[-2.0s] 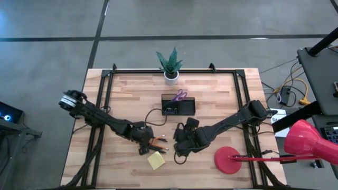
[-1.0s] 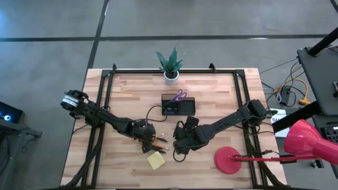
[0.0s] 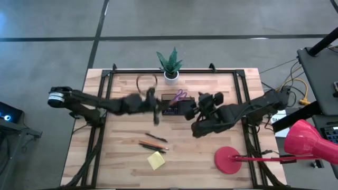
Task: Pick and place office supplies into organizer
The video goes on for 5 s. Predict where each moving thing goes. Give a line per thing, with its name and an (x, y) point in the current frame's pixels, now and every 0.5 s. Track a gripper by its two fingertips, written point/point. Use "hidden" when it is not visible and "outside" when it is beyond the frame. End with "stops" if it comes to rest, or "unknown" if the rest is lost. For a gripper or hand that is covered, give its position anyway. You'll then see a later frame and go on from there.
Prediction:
orange pencil: (165, 106) (168, 103) (170, 100) (172, 98) stops
black pen: (156, 137) (156, 137) (156, 137) (156, 137) (156, 137) (156, 137) (157, 138) (161, 130) (169, 99) (175, 95) (173, 97)
robot's left gripper: (169, 102)/(169, 102) (175, 89)/(175, 89) (174, 93)/(174, 94) (163, 101)/(164, 105) (152, 125)/(151, 129) (155, 134)/(154, 137) (158, 136)/(156, 138) (161, 134)/(161, 134) (171, 93)/(171, 93) (176, 94)/(176, 94) (168, 95)/(169, 98)
robot's right gripper: (191, 97)/(198, 93) (194, 89)/(201, 85) (195, 84)/(202, 80) (194, 87)/(201, 82) (194, 94)/(200, 89) (194, 101)/(199, 96) (193, 102)/(198, 97) (194, 103)/(199, 97) (195, 98)/(201, 93) stops

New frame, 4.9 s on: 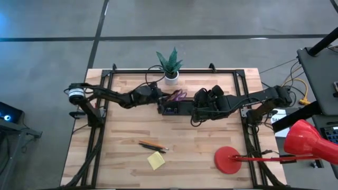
robot's left gripper: (169, 94)/(170, 96) (161, 106)/(161, 111) (144, 135)/(143, 139) (139, 140)/(139, 140) (141, 140)/(141, 140) (141, 142)/(141, 142) (141, 141)/(141, 141) (141, 141)/(141, 141) (141, 141)/(141, 142) (143, 144)/(143, 144) (144, 143)/(144, 143)
robot's right gripper: (196, 98)/(202, 93) (188, 115)/(190, 108) (186, 121)/(188, 114) (182, 129)/(183, 124) (181, 131)/(182, 126) (181, 131)/(182, 126) (180, 131)/(181, 126) (180, 131)/(181, 125) (180, 131)/(181, 125) (179, 131)/(180, 126) (182, 140)/(182, 135)

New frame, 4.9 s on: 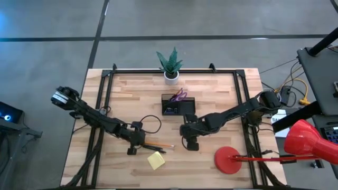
orange pencil: (159, 145) (160, 143) (160, 143) (162, 137) (166, 124) (170, 110) (172, 102) stops
robot's left gripper: (144, 143)/(144, 143) (145, 143)/(145, 143) (146, 143)/(146, 143) (146, 143)/(146, 143) (148, 143)/(148, 143) (147, 135)/(147, 138) (139, 118)/(138, 121) (143, 120)/(142, 124) (147, 123)/(146, 127) (144, 134)/(143, 138) (141, 146)/(141, 147)
robot's right gripper: (184, 138)/(184, 133) (178, 144)/(178, 137) (174, 149)/(174, 142) (174, 143)/(174, 139) (175, 143)/(175, 143) (180, 119)/(180, 119) (191, 95)/(191, 95) (186, 88)/(185, 88) (183, 94)/(182, 93) (181, 113)/(176, 105) (180, 132)/(178, 122)

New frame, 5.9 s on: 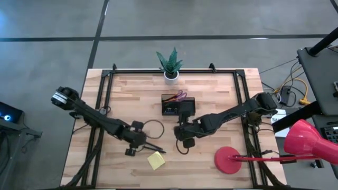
black pen: (152, 145) (154, 146) (157, 139) (161, 128) (162, 124) (163, 121) (164, 119) (164, 117) (167, 110) (171, 103) (170, 99)
robot's left gripper: (144, 141)/(143, 145) (145, 142)/(144, 145) (150, 144)/(150, 144) (152, 128)/(152, 128) (155, 122)/(155, 123) (156, 119)/(156, 119) (157, 119)/(157, 119) (157, 118)/(157, 118) (155, 113)/(156, 120) (149, 109)/(152, 117) (154, 110)/(156, 118)
robot's right gripper: (178, 132)/(177, 123) (178, 132)/(177, 123) (178, 132)/(176, 123) (176, 135)/(175, 126) (172, 126)/(172, 116) (173, 123)/(173, 116) (173, 121)/(173, 117) (173, 117)/(173, 116) (174, 109)/(174, 109) (185, 94)/(185, 94) (180, 92)/(180, 91)

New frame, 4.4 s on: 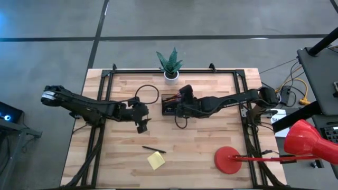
black pen: (172, 104) (170, 99) (168, 98) stops
black pen: (154, 149) (154, 149) (154, 149) (154, 149) (154, 149) (154, 149) (157, 147) (159, 145) (161, 140) (164, 136) (166, 132)
robot's left gripper: (149, 110)/(151, 118) (153, 110)/(156, 118) (153, 110)/(156, 118) (147, 127)/(147, 135) (144, 150)/(142, 154) (145, 147)/(145, 150) (145, 148)/(145, 149) (149, 145)/(149, 145) (153, 139)/(153, 140) (156, 136)/(156, 136) (159, 133)/(159, 133)
robot's right gripper: (185, 95)/(185, 95) (181, 91)/(181, 91) (174, 95)/(172, 93) (177, 107)/(175, 102) (179, 130)/(179, 125) (175, 131)/(176, 126) (173, 131)/(173, 126) (175, 136)/(175, 132) (177, 140)/(176, 133) (176, 138)/(175, 130) (176, 134)/(176, 127)

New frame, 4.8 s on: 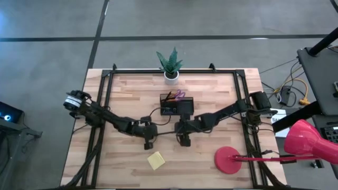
black pen: (165, 133) (167, 130) (169, 121) (171, 110) hidden hidden hidden hidden (170, 99) stops
robot's left gripper: (158, 134)/(158, 134) (159, 131)/(160, 131) (162, 125)/(163, 128) (147, 120)/(148, 124) (145, 117)/(147, 121) (146, 116)/(147, 121) (147, 116)/(148, 120) (147, 117)/(148, 122) (149, 142)/(149, 147) (150, 156)/(149, 160) (150, 156)/(149, 161)
robot's right gripper: (176, 135)/(176, 128) (175, 131)/(176, 126) (176, 124)/(176, 123) (180, 112)/(180, 111) (186, 98)/(186, 97) (182, 94)/(182, 93) (174, 95)/(171, 92) (177, 118)/(176, 113) (176, 140)/(173, 136) (165, 162)/(163, 157) (157, 165)/(155, 161)

